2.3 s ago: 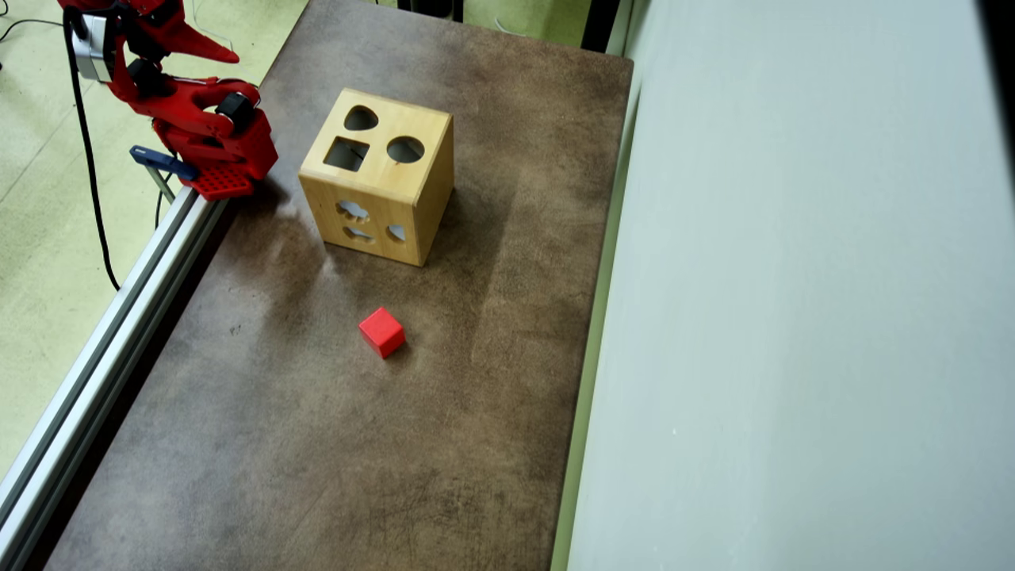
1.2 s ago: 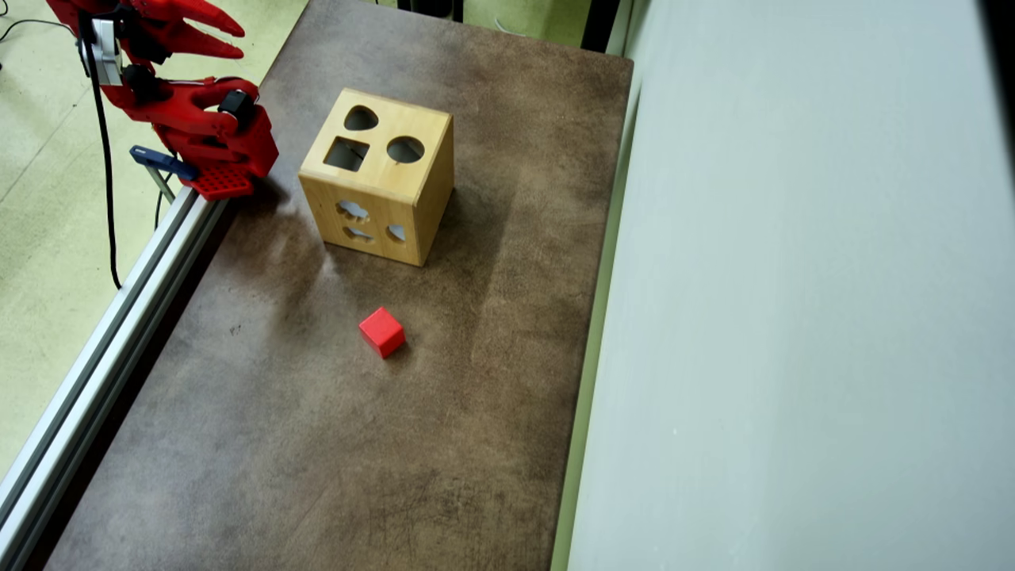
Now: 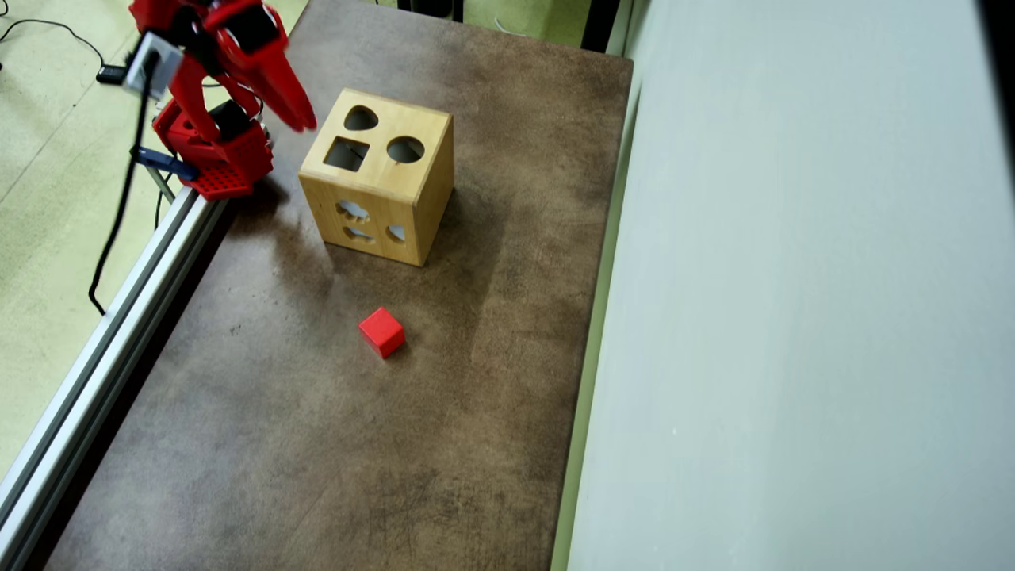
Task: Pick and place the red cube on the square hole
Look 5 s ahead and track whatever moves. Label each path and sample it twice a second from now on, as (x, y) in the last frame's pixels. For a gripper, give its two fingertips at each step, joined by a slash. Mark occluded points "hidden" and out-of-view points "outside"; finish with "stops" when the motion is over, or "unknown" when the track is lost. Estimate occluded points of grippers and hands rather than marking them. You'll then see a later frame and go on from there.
gripper: (302, 137)/(308, 138) (318, 178)/(325, 182) (337, 200)/(344, 204) (336, 201)/(343, 205) (342, 213)/(354, 220) (331, 204)/(379, 245) (335, 213)/(385, 260) (344, 251)/(395, 313) (339, 293)/(380, 357) (343, 302)/(384, 366) (363, 297)/(410, 356)

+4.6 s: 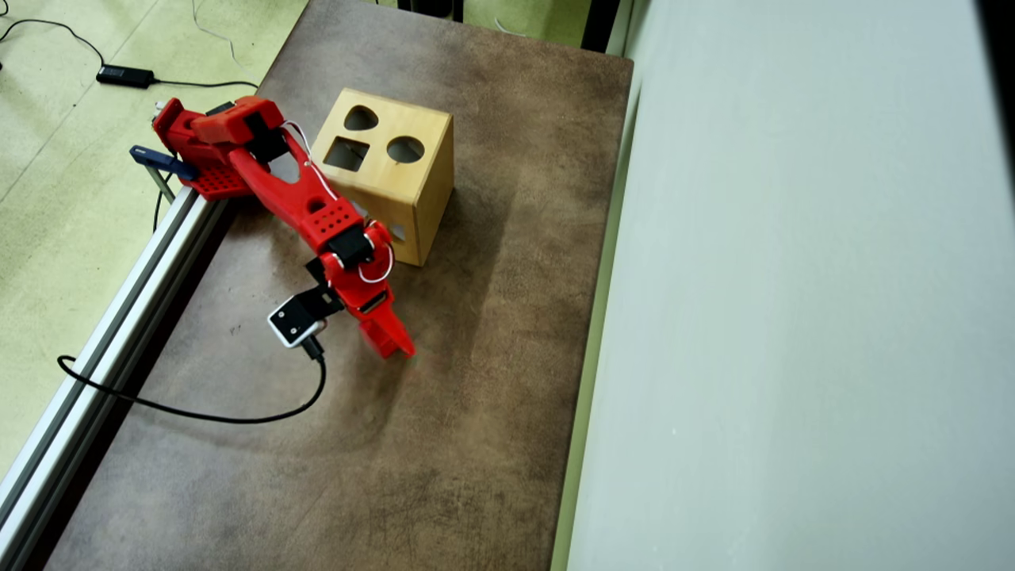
red cube: (382, 333) (382, 333) (382, 333) (382, 333) (381, 331) (375, 324) (377, 320) (372, 291) (354, 225) (354, 158) (354, 90)
gripper: (348, 298)/(391, 361) (364, 298)/(410, 358) (354, 306)/(401, 365) (356, 312)/(393, 358) (358, 315)/(382, 345) (358, 315)/(373, 334) (359, 315)/(375, 333) (365, 296)/(380, 312) (344, 234)/(356, 239) (316, 172)/(323, 166) (345, 104)/(362, 97)

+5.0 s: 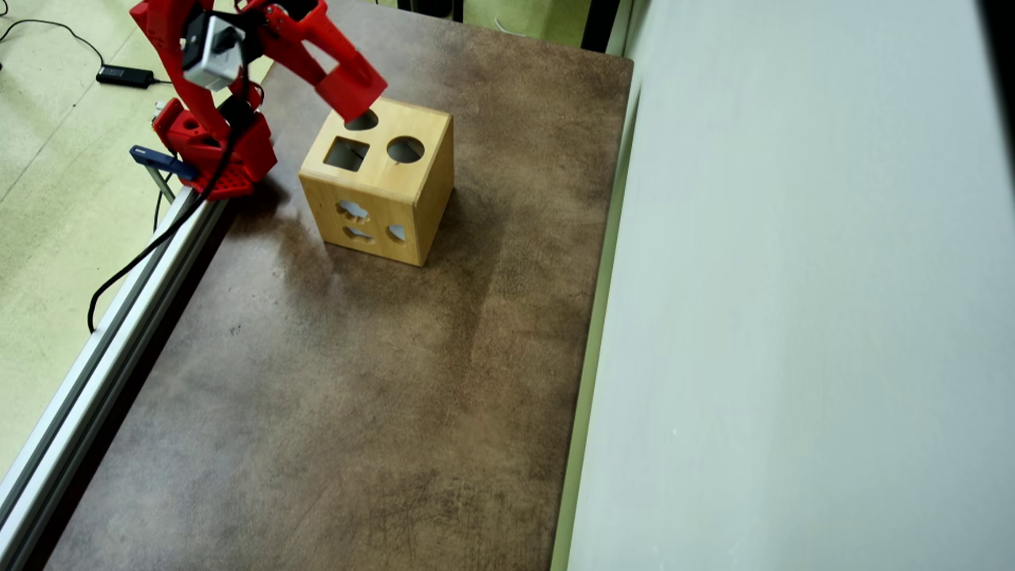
red cube: (354, 90) (376, 82) (377, 108) (368, 119) (358, 130) (350, 135) (345, 135) (343, 135) (335, 146) (339, 146) (343, 142)
gripper: (345, 104)/(362, 97) (367, 93)/(389, 86) (363, 113)/(387, 111) (350, 124)/(374, 129) (338, 130)/(361, 137) (333, 133)/(357, 141) (325, 131)/(349, 138) (325, 131)/(348, 138) (317, 141)/(339, 151) (322, 141)/(344, 150) (326, 135)/(349, 143)

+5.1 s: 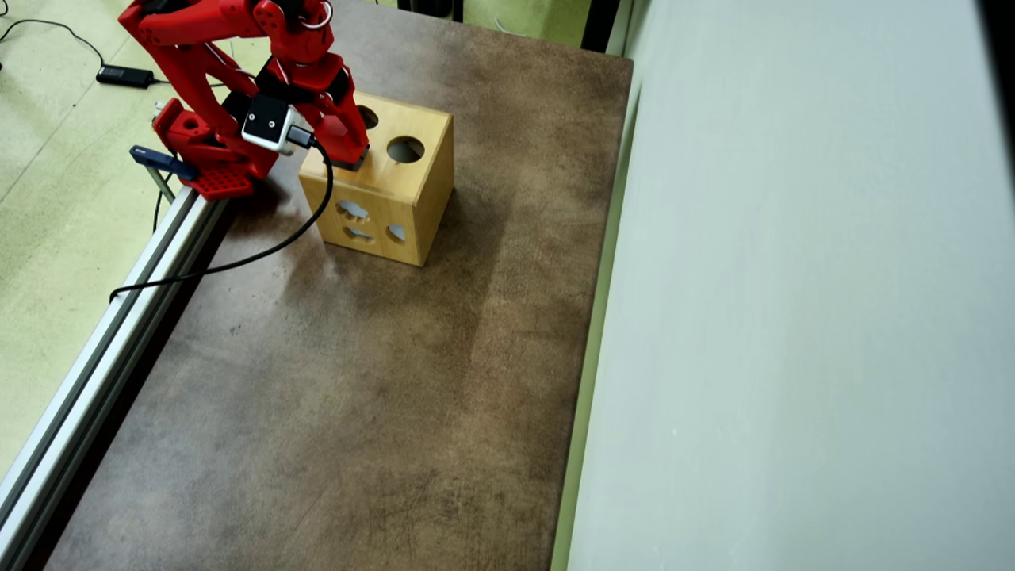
gripper: (326, 135)/(349, 143) (327, 139)/(349, 148) (327, 141)/(350, 151) (324, 147)/(347, 157) (324, 147)/(347, 157) (324, 147)/(347, 157) (324, 147)/(347, 157) (322, 145)/(378, 172) (315, 129)/(411, 174) (315, 129)/(411, 174) (307, 125)/(405, 165)

